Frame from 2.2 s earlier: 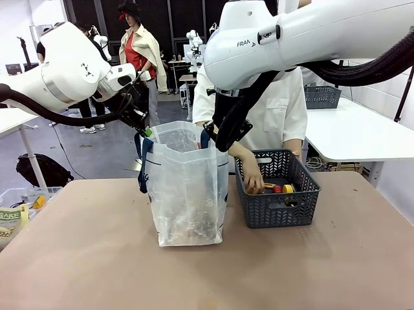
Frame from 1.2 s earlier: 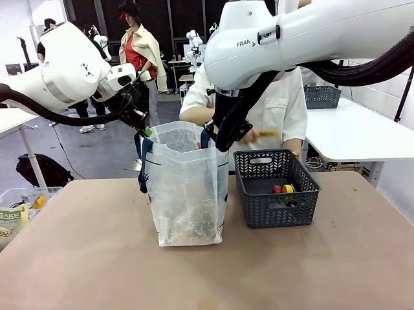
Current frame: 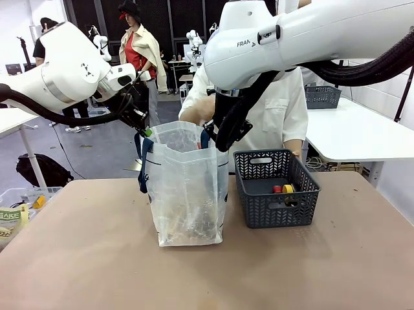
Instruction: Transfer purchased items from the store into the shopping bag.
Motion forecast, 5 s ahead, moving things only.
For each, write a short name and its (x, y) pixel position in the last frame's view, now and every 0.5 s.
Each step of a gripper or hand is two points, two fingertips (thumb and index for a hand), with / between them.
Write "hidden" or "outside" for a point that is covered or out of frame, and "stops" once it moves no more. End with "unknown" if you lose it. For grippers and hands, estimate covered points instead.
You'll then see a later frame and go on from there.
black item with red and yellow parts: (284, 194) (284, 194) (285, 194) (284, 192) (284, 189) (256, 159) (210, 110) (187, 141) (193, 212) stops
hand on the left: (217, 112)/(217, 120) (278, 178)/(277, 191) (287, 181)/(279, 196) (286, 180)/(279, 196) (285, 178)/(278, 195) (258, 149)/(252, 167) (213, 100)/(208, 120) (189, 102)/(180, 121) (195, 106)/(186, 115) outside (242, 154)/(236, 174)

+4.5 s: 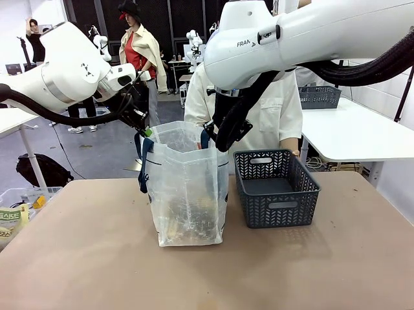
translucent white shopping bag: (186, 185) (186, 185) (186, 187) (184, 189) (184, 190) (184, 191) (184, 192) (184, 193) stops
dark gray plastic basket: (276, 189) (276, 189) (291, 166) (310, 151) (322, 140) (329, 130) (342, 125) (354, 127) (360, 126) (362, 126) (364, 126)
hand on the left: outside (242, 154)/(236, 174) (253, 147)/(251, 162) (268, 134)/(275, 145) (286, 123)/(298, 132) (304, 117)/(317, 124) (324, 114)/(339, 120) (334, 120)/(351, 126) (341, 119)/(356, 128) stops
hand on the right: (294, 152)/(299, 163) (294, 152)/(298, 162) (284, 135)/(296, 136) (285, 124)/(301, 120) (292, 117)/(305, 113) (297, 111)/(306, 107) (307, 110)/(313, 107) (318, 114)/(325, 110) (323, 114)/(330, 109) (325, 114)/(333, 109) (327, 114)/(335, 108)
robot's left gripper: (150, 135)/(149, 135) (150, 135)/(149, 135) (150, 135)/(150, 135) (164, 136)/(164, 136) (173, 141)/(171, 142) (178, 135)/(171, 140) (179, 135)/(174, 140) (180, 132)/(176, 138) (181, 130)/(178, 138) stops
robot's right gripper: (224, 153)/(224, 153) (224, 153)/(224, 153) (223, 154)/(223, 154) (214, 152)/(214, 152) (208, 152)/(207, 152) (203, 149)/(202, 149) (196, 155)/(196, 155) (189, 154)/(189, 154) (182, 156)/(181, 156) (177, 158)/(176, 158) (172, 160)/(172, 161)

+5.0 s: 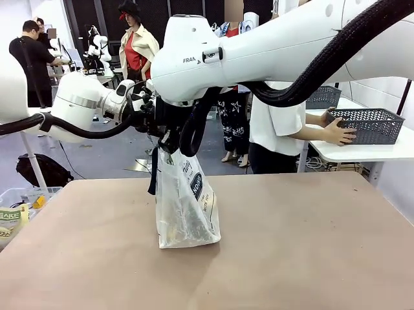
translucent white shopping bag: (185, 196) (182, 196) (181, 198) (181, 198) (180, 198) (180, 198) (180, 198) (176, 194) (168, 188) (160, 181) (120, 176)
hand on the right: (327, 114)/(335, 108) (327, 114)/(335, 108) (328, 115)/(333, 105) (318, 91)/(320, 86) outside outside outside outside outside (327, 110)/(332, 107) (326, 111)/(332, 108)
robot's left gripper: (183, 129)/(180, 137) (184, 131)/(181, 138) (183, 137)/(182, 138) (183, 139)/(183, 139) (184, 139)/(183, 139) (184, 140)/(184, 140) (185, 141)/(185, 141) (187, 144)/(187, 144) (181, 142)/(181, 142) (145, 126)/(144, 126) (78, 128)/(78, 128)
robot's right gripper: (172, 160)/(172, 161) (170, 160)/(170, 160) (170, 160)/(169, 161) (170, 160)/(169, 160) (171, 157)/(167, 158) (185, 136)/(167, 144) (265, 103)/(233, 107) (394, 133)/(355, 121) (413, 157)/(376, 139) (409, 151)/(371, 134) (410, 152)/(372, 134)

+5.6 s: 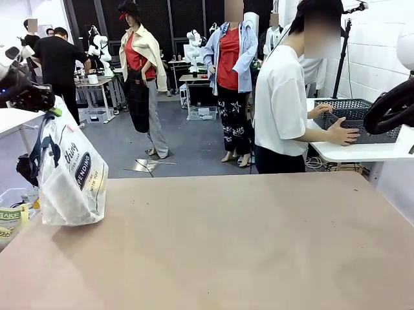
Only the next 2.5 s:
robot's left gripper: (58, 115)/(58, 115) (61, 120)/(59, 120) (74, 94)/(61, 97) (150, 110)/(126, 106) (170, 148)/(148, 141) (171, 146)/(149, 140)

